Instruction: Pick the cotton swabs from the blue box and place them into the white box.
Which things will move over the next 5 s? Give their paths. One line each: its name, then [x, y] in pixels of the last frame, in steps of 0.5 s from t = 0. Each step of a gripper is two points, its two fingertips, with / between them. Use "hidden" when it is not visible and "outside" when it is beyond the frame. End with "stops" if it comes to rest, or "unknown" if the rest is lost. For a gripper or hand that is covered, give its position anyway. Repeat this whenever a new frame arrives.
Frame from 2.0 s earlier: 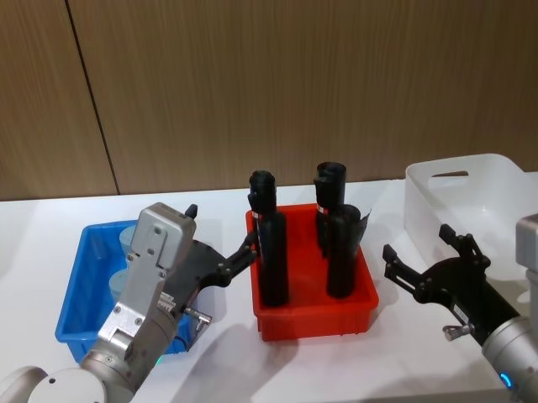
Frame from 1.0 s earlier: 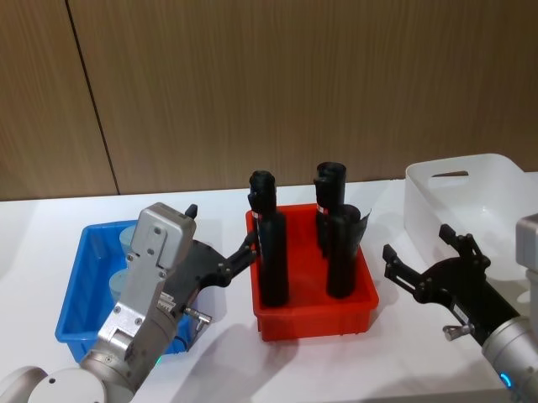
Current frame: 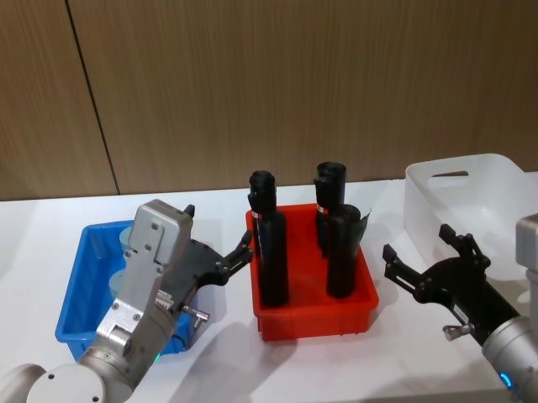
cotton swab jar with blue lid: [129, 297] [129, 297] [129, 297] [129, 297] [129, 297] [129, 297] [129, 297] [129, 296] [129, 295] [130, 275] [161, 241]
left gripper: [191, 207]/[249, 233] [164, 224]/[221, 243] [137, 241]/[193, 253] [118, 253]/[173, 262] [112, 259]/[166, 267] [105, 265]/[158, 272] [104, 271]/[156, 276] [107, 272]/[152, 275] [109, 273]/[148, 274] [112, 254]/[149, 257] [141, 215]/[178, 222]

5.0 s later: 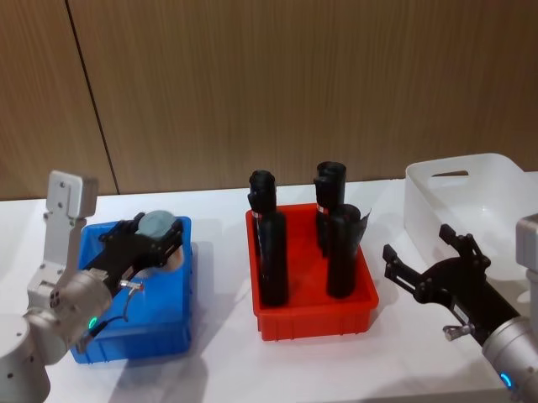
cotton swab jar with blue lid: [161, 241] [206, 222] [256, 210] [284, 203] [292, 202] [300, 200] [300, 199] [301, 199] [301, 203] [301, 213] [301, 222]
left gripper: [141, 215]/[178, 222] [187, 192]/[223, 204] [240, 177]/[273, 193] [272, 170]/[304, 186] [281, 167]/[314, 184] [290, 165]/[324, 182] [291, 165]/[324, 182] [291, 165]/[325, 182] [291, 165]/[325, 183] [288, 165]/[324, 187] [287, 165]/[324, 190]
right gripper: [388, 249]/[444, 228] [388, 249]/[444, 228] [388, 249]/[444, 228] [381, 251]/[435, 228] [364, 257]/[412, 228] [347, 263]/[390, 228] [325, 247]/[365, 217] [302, 232]/[340, 207] [288, 222]/[323, 201] [287, 220]/[320, 202] [286, 219]/[318, 202]

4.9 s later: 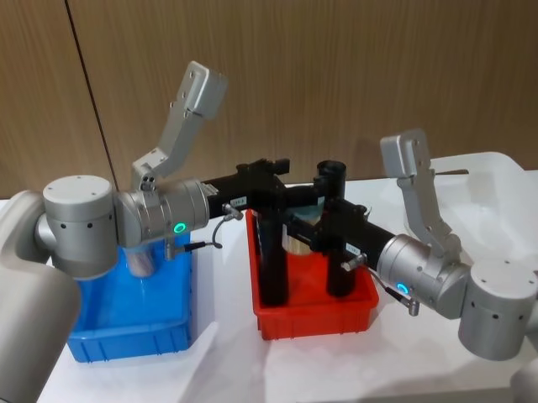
cotton swab jar with blue lid: [301, 222] [302, 222] [344, 214] [396, 203] [448, 192] [487, 190] [510, 198] [510, 234] [505, 254] stops
right gripper: [286, 219]/[318, 202] [288, 220]/[319, 203] [329, 210]/[362, 196] [379, 197]/[415, 187] [430, 185]/[468, 178] [469, 182]/[508, 176] [492, 190]/[531, 184] [497, 201]/[536, 190] [498, 204]/[536, 190] [500, 197]/[536, 183] [506, 178]/[536, 166]

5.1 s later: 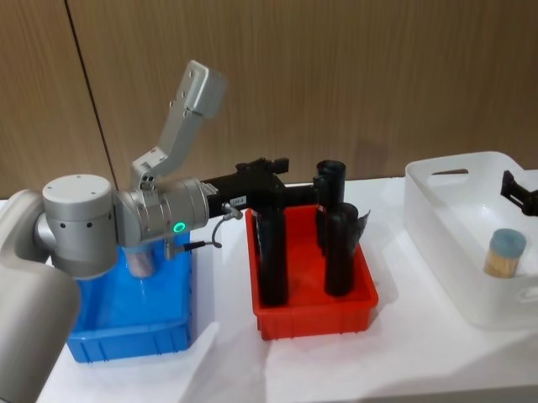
left gripper: [287, 165]/[324, 190] [278, 171]/[319, 196] [255, 185]/[295, 213] [225, 195]/[274, 232] [210, 201]/[263, 238] [204, 203]/[260, 237] [199, 205]/[257, 236] [195, 207]/[254, 235] stops
right gripper: [507, 175]/[536, 162] [493, 184]/[536, 170] [448, 210]/[504, 195] [407, 235]/[464, 216] [388, 248]/[445, 227] [388, 248]/[445, 227] [388, 249]/[445, 228] [386, 249]/[441, 228] [380, 249]/[429, 228] [370, 252]/[412, 227] [357, 260]/[391, 227]

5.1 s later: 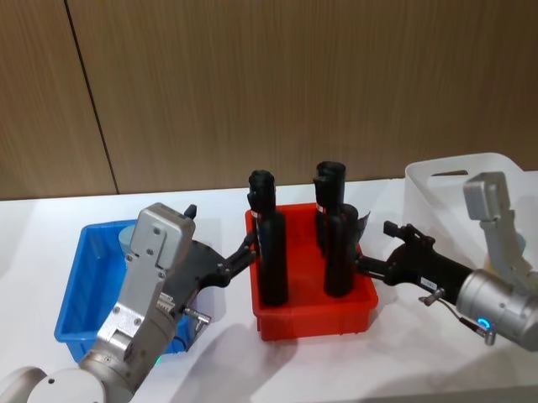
black roll of trash bags: [341, 249] [341, 249] [341, 249] [340, 249] [338, 249] [354, 224] [373, 193] [393, 162] [440, 155] [472, 157] [479, 174]
right gripper: [354, 261]/[387, 227] [346, 254]/[379, 221] [337, 240]/[372, 211] [329, 231]/[361, 208] [323, 228]/[348, 209] [337, 203]/[363, 185] [357, 171]/[385, 155] [376, 140]/[408, 124] [423, 131]/[457, 120] [454, 131]/[490, 124] [459, 148]/[498, 142]

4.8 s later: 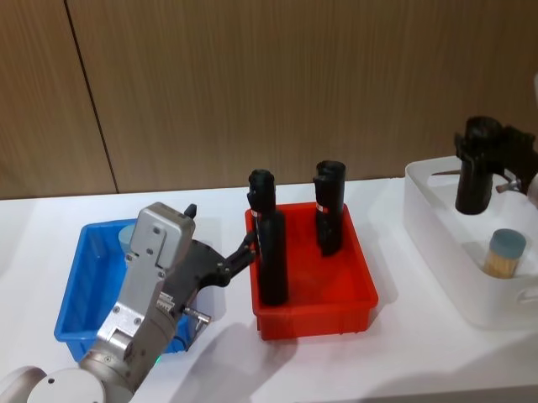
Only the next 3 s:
black roll of trash bags: [477, 165] [482, 188] [488, 214] [485, 224] [474, 218] [477, 221] [478, 221]
right gripper: [458, 139]/[496, 133] [461, 162]/[500, 156] [456, 171]/[499, 158] [454, 175]/[499, 158] [456, 169]/[502, 153] [456, 162]/[503, 144] [456, 160]/[504, 143]

